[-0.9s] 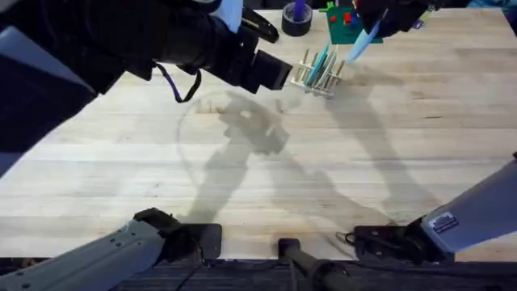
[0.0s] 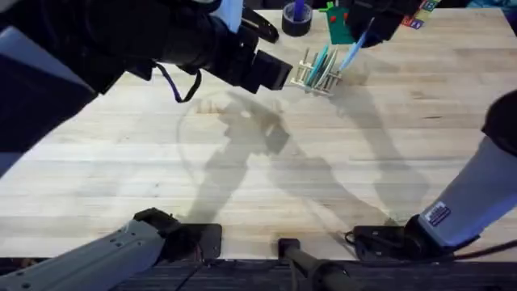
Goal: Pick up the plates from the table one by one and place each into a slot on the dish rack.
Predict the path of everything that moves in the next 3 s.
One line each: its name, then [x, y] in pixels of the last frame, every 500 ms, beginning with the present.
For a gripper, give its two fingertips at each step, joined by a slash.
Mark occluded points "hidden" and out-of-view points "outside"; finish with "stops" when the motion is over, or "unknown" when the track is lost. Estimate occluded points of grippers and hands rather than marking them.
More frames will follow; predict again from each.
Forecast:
light blue plate: [354, 50] [339, 60] [340, 61] [336, 71] stops
robot's right gripper: [364, 41]/[364, 41] [349, 50]/[349, 50] [349, 53]/[349, 53] [345, 64]/[345, 64] [340, 63]/[350, 66] [346, 51]/[361, 56] [367, 35]/[421, 49]

